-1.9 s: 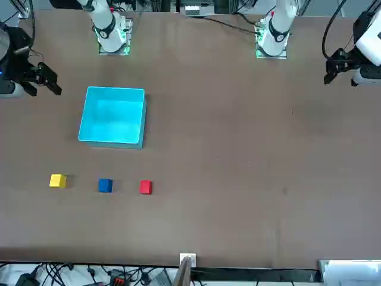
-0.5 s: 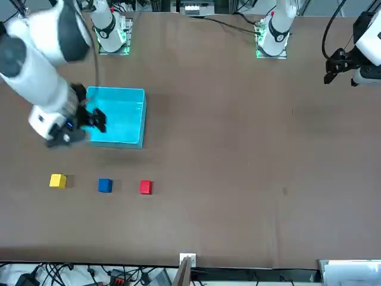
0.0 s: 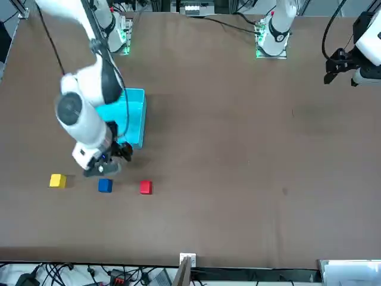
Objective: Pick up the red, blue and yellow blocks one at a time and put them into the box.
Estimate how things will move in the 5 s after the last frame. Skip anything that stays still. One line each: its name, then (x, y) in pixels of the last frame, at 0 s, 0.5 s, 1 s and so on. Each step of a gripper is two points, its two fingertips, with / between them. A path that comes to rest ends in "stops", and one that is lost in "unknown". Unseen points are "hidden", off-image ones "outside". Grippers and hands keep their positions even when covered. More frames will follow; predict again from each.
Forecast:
left gripper: (130, 160)/(111, 162) (140, 175)/(121, 177) (146, 180)/(128, 182) (153, 186)/(134, 187) (157, 189)/(138, 190) (157, 190)/(139, 191) (157, 190)/(139, 191) (157, 189)/(139, 190) (155, 188)/(140, 189) (152, 188)/(138, 189) (148, 186)/(133, 186)

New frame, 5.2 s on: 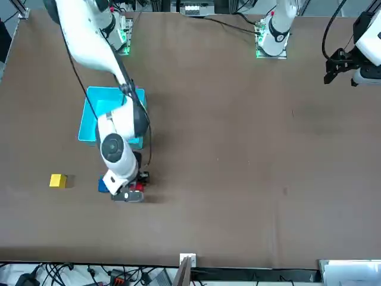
red block: (138, 185) (132, 163) (126, 140) (121, 118) (124, 120) stops
left gripper: (145, 184)/(131, 185) (139, 162)/(126, 163) (133, 140)/(120, 140) (127, 117)/(115, 118) (130, 119)/(118, 119) (132, 119)/(117, 120) (125, 127)/(107, 128) (110, 145)/(90, 145) (112, 166)/(93, 167) (114, 187)/(95, 188) (113, 187)/(96, 188)

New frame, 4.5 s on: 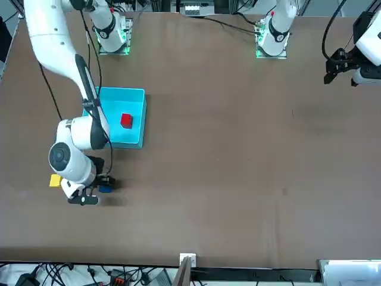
blue block: (105, 185) (105, 185) (105, 185) (104, 181) (101, 173) (98, 164) (108, 133) (120, 116) (122, 118) stops
left gripper: (114, 187)/(95, 188) (113, 187)/(96, 188) (113, 187)/(98, 187) (111, 182)/(97, 183) (108, 174)/(94, 174) (105, 165)/(91, 165) (115, 134)/(101, 134) (127, 116)/(114, 117) (128, 118)/(116, 118) (131, 119)/(116, 120) (131, 119)/(113, 120)

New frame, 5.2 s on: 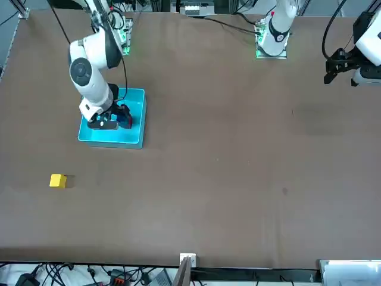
yellow block: (58, 181) (58, 181) (58, 181) (58, 181) (58, 181) (58, 181) (58, 181) (57, 180) (60, 166) (73, 142) (87, 136)
left gripper: (129, 119)/(111, 119) (113, 124)/(93, 124) (87, 147)/(67, 147) (74, 167)/(53, 168) (68, 177)/(48, 179) (64, 181)/(45, 183) (65, 183)/(47, 183) (64, 182)/(49, 180) (67, 168)/(52, 167) (79, 144)/(64, 142) (93, 137)/(79, 135)

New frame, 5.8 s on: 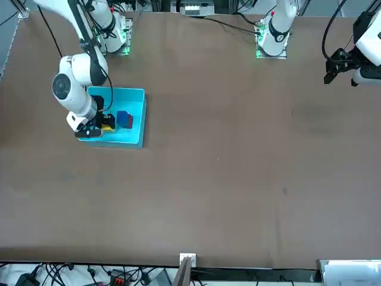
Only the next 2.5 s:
left gripper: (114, 127)/(101, 125) (109, 125)/(94, 124) (105, 124)/(87, 124) (96, 117)/(75, 118) (82, 106)/(59, 108) (68, 95)/(43, 97)

